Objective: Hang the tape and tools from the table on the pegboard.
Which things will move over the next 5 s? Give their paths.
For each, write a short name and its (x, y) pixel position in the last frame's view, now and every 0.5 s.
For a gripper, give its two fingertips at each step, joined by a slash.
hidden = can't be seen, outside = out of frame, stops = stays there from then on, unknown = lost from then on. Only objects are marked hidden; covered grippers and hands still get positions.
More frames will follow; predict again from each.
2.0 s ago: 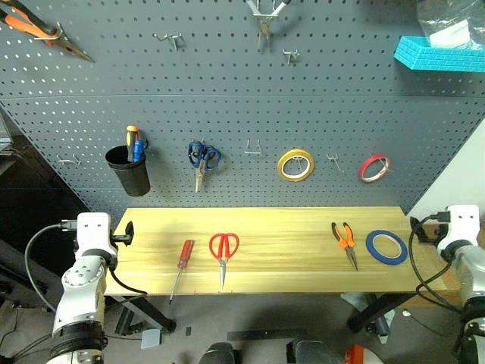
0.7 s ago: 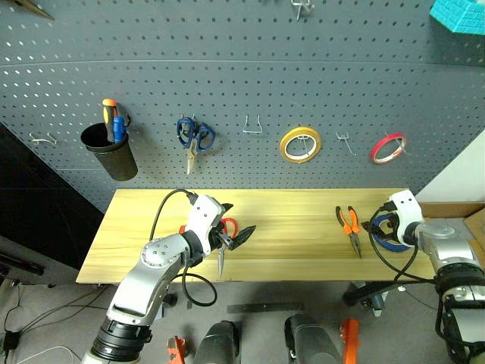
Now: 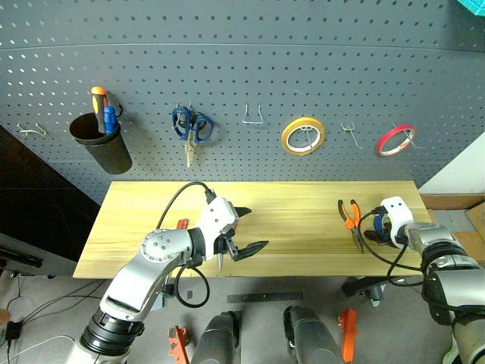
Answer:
blue tape roll: (393, 229) (385, 202) (378, 168) (367, 141) (358, 138) (343, 138) (341, 139) (339, 138) (338, 137) (340, 138) (343, 138)
orange and black pliers: (352, 224) (352, 224) (352, 224) (352, 224) (352, 224) hidden (348, 221) (346, 221) (314, 207) (288, 175) (263, 117)
left gripper: (252, 210)/(269, 241) (254, 204)/(271, 235) (256, 195)/(274, 227) (258, 187)/(276, 218) (259, 183)/(277, 214) (246, 186)/(263, 216) (242, 190)/(256, 221) (243, 192)/(257, 222) (216, 186)/(235, 211) (198, 178)/(223, 199) (187, 161)/(214, 179)
right gripper: (365, 233)/(385, 226) (358, 210)/(373, 204) (350, 182)/(361, 177) (340, 158)/(348, 153) (332, 162)/(346, 154) (317, 200)/(346, 187) (332, 210)/(352, 205) (334, 212)/(349, 209) (304, 192)/(317, 190) (279, 155)/(291, 153) (254, 92)/(266, 90)

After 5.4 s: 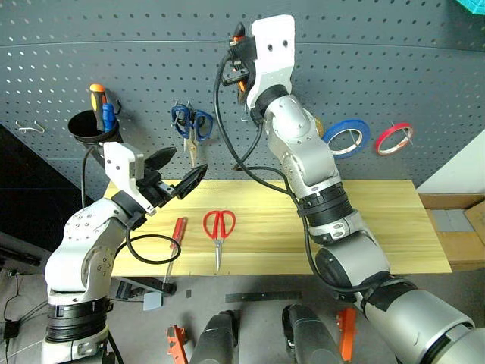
orange and black pliers: (242, 71) (250, 81) (258, 88) (265, 95) (255, 103) stops
red-handled scissors: (219, 234) (219, 234) (220, 234) (221, 234) (220, 234) (220, 234) (220, 234) (221, 234) (221, 234) (224, 234) (204, 181)
left gripper: (177, 148)/(208, 164) (185, 148)/(215, 164) (194, 147)/(223, 165) (202, 146)/(230, 165) (205, 145)/(233, 164) (205, 164)/(232, 181) (201, 213)/(226, 223) (211, 240)/(229, 244) (215, 239)/(223, 240) (212, 240)/(219, 242) (191, 190)/(197, 192)
right gripper: (233, 41)/(246, 39) (242, 49)/(255, 47) (251, 54)/(263, 52) (261, 59)/(271, 56) (247, 75)/(259, 68) (246, 105)/(262, 92) (256, 194)/(266, 173) (261, 241)/(269, 216) (261, 236)/(268, 210) (264, 226)/(274, 202) (264, 195)/(276, 170)

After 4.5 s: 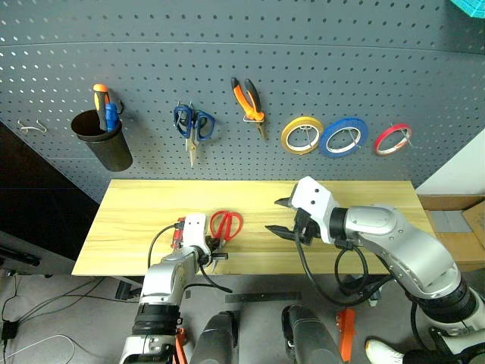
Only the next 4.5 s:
red-handled scissors: (224, 234) (204, 181) (189, 144) (191, 142) (186, 136) (183, 135) (182, 135) (192, 132) stops
red-handled screwdriver: (175, 245) (177, 244) (177, 244) (176, 245) (174, 246) (173, 246) (172, 249) (171, 190) (67, 39) (67, 77)
left gripper: (212, 240)/(219, 242) (191, 190)/(197, 192) (177, 152)/(184, 154) (179, 152)/(186, 153) (171, 220)/(195, 218) (168, 230)/(189, 234) (173, 234)/(182, 235) (165, 177)/(179, 177) (41, 9)/(69, 7) (47, 55)/(68, 52)
right gripper: (264, 226)/(274, 202) (264, 195)/(276, 170) (263, 174)/(277, 148) (261, 172)/(276, 146) (253, 190)/(268, 168) (244, 212)/(258, 194) (236, 202)/(249, 179) (222, 194)/(231, 161) (213, 148)/(224, 115) (205, 146)/(217, 113)

